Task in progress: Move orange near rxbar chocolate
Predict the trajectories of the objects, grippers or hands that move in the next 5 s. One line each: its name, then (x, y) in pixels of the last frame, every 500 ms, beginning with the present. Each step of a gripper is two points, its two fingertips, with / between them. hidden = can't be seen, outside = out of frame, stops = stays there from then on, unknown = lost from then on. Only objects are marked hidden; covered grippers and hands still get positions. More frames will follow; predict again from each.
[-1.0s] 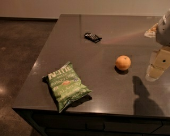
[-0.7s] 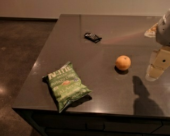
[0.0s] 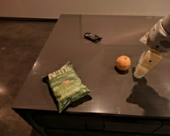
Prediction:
orange: (123, 63) (123, 63) (123, 63) (123, 62) (123, 61) (122, 52) (120, 44) (115, 42) (111, 42) (108, 41) (106, 40)
robot gripper: (137, 75)/(141, 40) (129, 77)/(135, 45) (124, 77)/(129, 49) (121, 74)/(126, 53) (121, 68)/(124, 55) (120, 59)/(123, 47) (118, 50)/(122, 40) (113, 48)/(117, 38) (108, 47)/(112, 38) (105, 46)/(109, 37) (102, 46)/(107, 36)

